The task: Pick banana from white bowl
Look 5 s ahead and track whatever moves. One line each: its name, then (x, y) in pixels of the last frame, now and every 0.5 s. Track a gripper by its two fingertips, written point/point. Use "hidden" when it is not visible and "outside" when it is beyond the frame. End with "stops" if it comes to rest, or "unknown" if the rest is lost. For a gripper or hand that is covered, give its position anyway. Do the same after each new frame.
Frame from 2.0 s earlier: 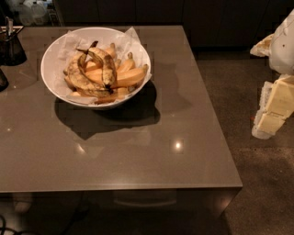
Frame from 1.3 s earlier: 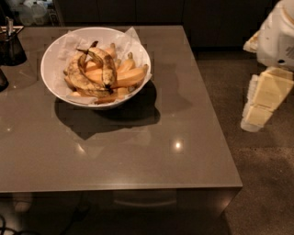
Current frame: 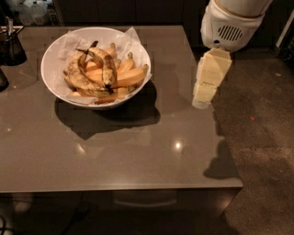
robot gripper: (200, 106)/(206, 39) (166, 93)/(184, 32) (149, 88)/(173, 30) (136, 85)/(164, 30) (118, 82)/(153, 31) (100, 80)/(142, 34) (85, 75)/(129, 34) (82, 73)/(128, 36) (78, 71)/(128, 38) (79, 70)/(126, 42) (87, 69)/(121, 50)

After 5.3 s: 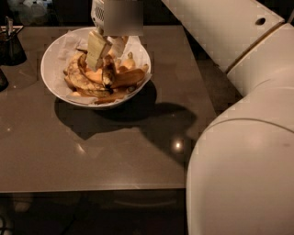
brown-spotted banana: (105, 63) (105, 63) (105, 63) (105, 63) (105, 62) (104, 62) (105, 61) (106, 56) (104, 56) (86, 56) (86, 60)
robot gripper: (93, 69)/(118, 55) (92, 70)/(119, 55) (90, 71)/(121, 54) (93, 73)/(119, 60) (98, 74)/(116, 64) (101, 73)/(114, 63) (103, 69)/(113, 59) (104, 65)/(114, 54) (103, 64)/(113, 53) (86, 65)/(96, 52) (86, 69)/(96, 56)

